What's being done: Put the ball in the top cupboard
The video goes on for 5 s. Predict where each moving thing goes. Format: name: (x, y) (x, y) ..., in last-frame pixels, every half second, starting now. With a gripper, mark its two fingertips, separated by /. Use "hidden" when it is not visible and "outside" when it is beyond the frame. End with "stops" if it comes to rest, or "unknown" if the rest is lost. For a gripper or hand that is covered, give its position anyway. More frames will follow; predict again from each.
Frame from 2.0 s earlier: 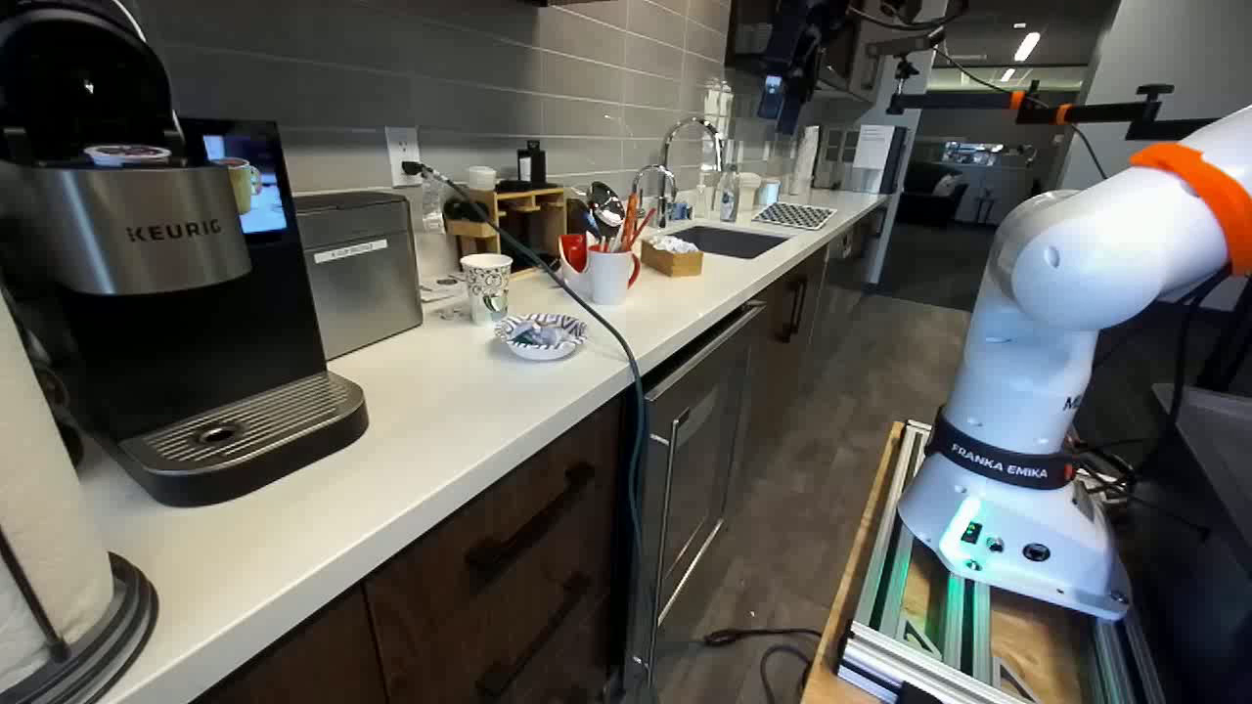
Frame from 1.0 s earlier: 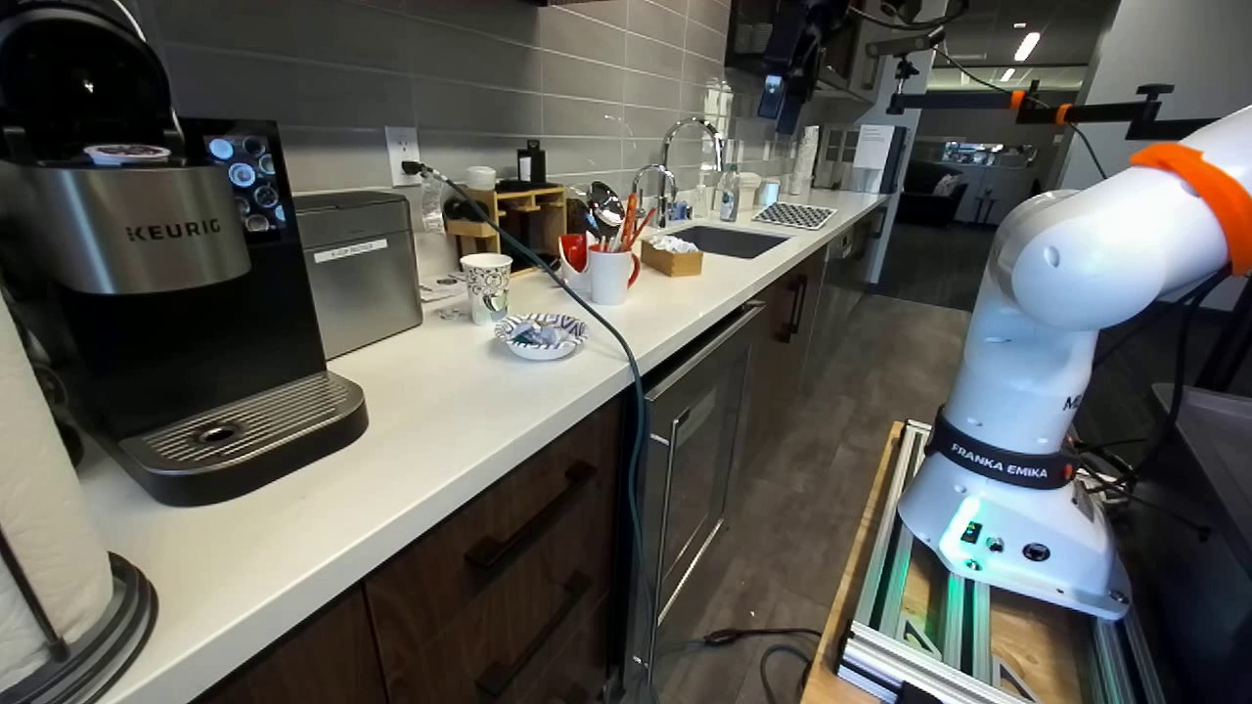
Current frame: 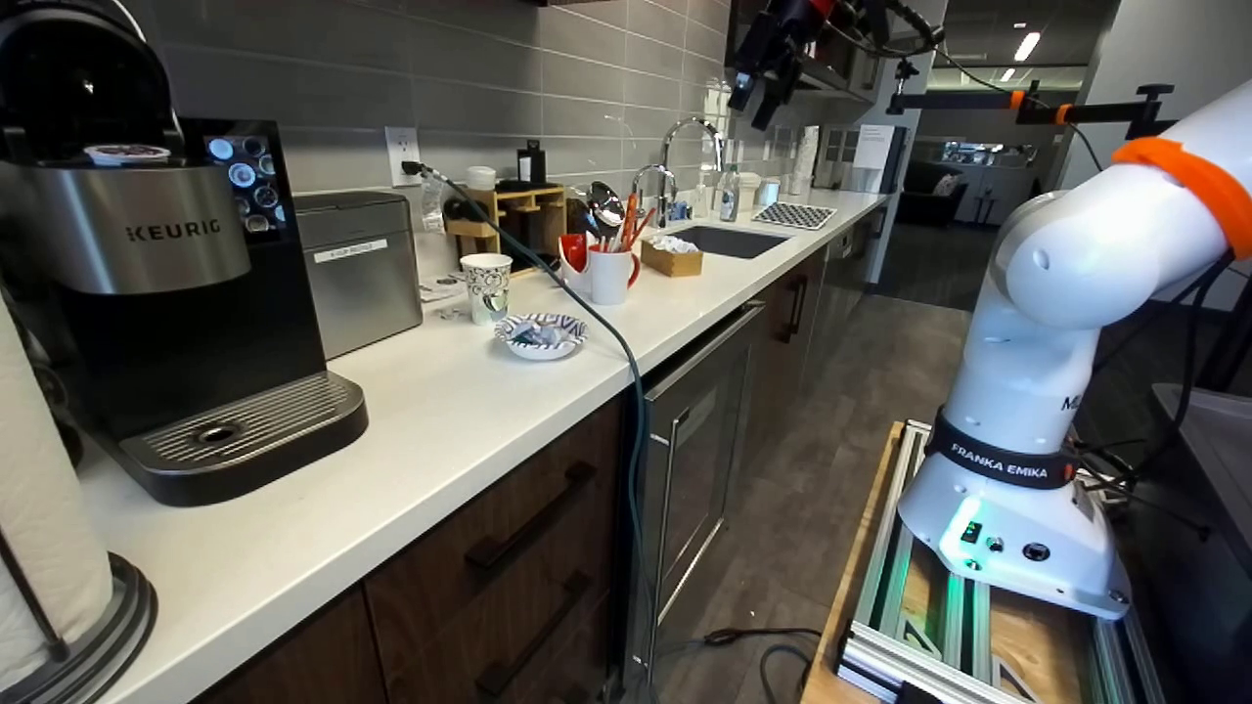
gripper: (755, 131)/(734, 114) (715, 126)/(700, 111) (701, 115)/(688, 103) (640, 123)/(640, 114) (639, 120)/(638, 112) (639, 122)/(638, 113) (628, 131)/(632, 125) (651, 167)/(662, 167) (656, 225)/(684, 243) (659, 237)/(690, 259) (617, 250)/(650, 284)

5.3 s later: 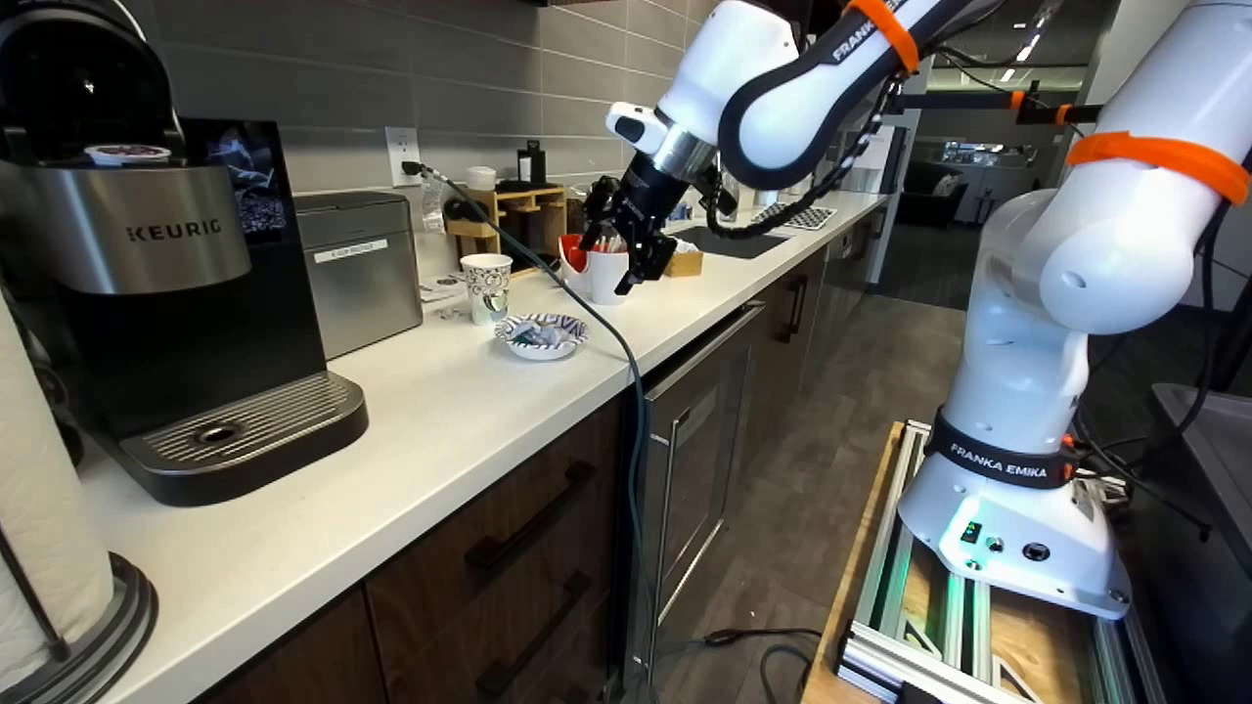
blue and white patterned paper bowl: (540, 336) (540, 336) (540, 336) (540, 336) (540, 336) (540, 336) (540, 336) (529, 329) (511, 318) (492, 306) (474, 249)
gripper: (583, 252)/(618, 293) (584, 267)/(618, 309) (585, 281)/(619, 322) (558, 296)/(592, 342) (560, 312)/(584, 347) (573, 332)/(583, 345) (574, 340)/(590, 359) (567, 350)/(575, 360) (559, 349)/(560, 351) (529, 329)/(531, 330) (511, 258)/(513, 260)

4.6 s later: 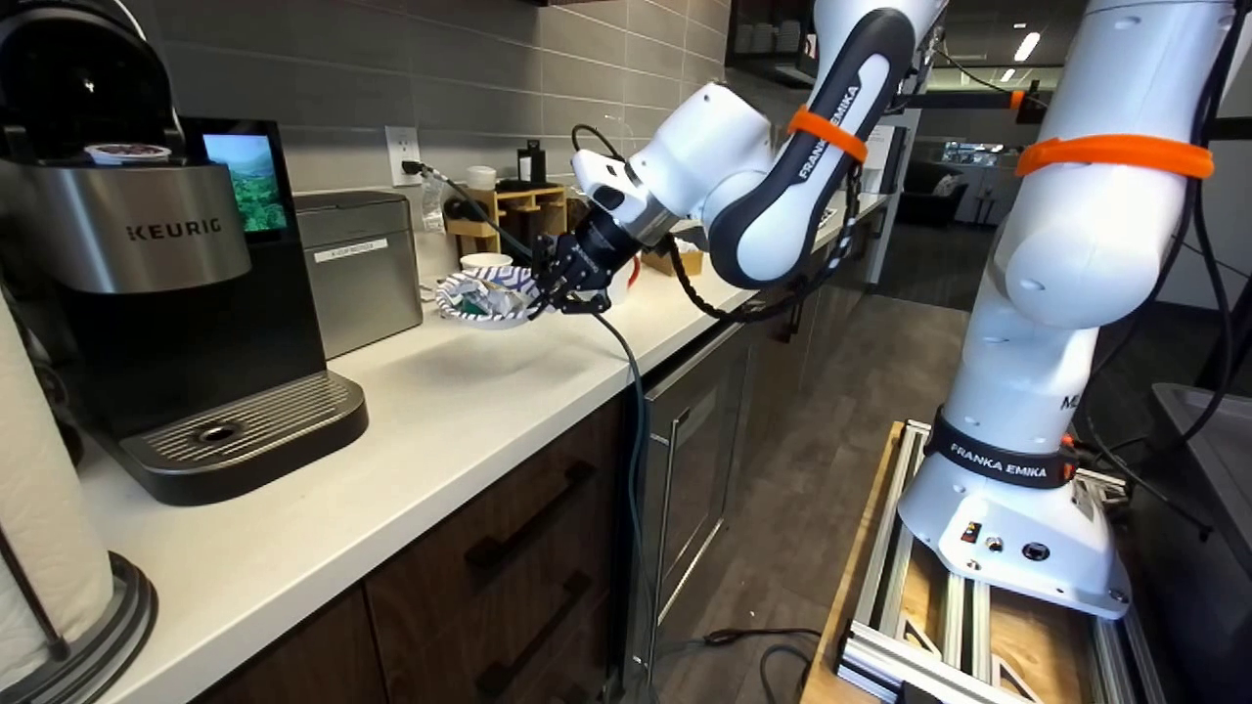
blue and white patterned paper bowl: (489, 297) (470, 237) (452, 192) (426, 35) hidden hidden hidden hidden hidden hidden hidden
gripper: (528, 316)/(529, 318) (505, 245)/(507, 247) (493, 207)/(494, 209) (454, 46)/(455, 48) outside outside outside outside outside outside outside

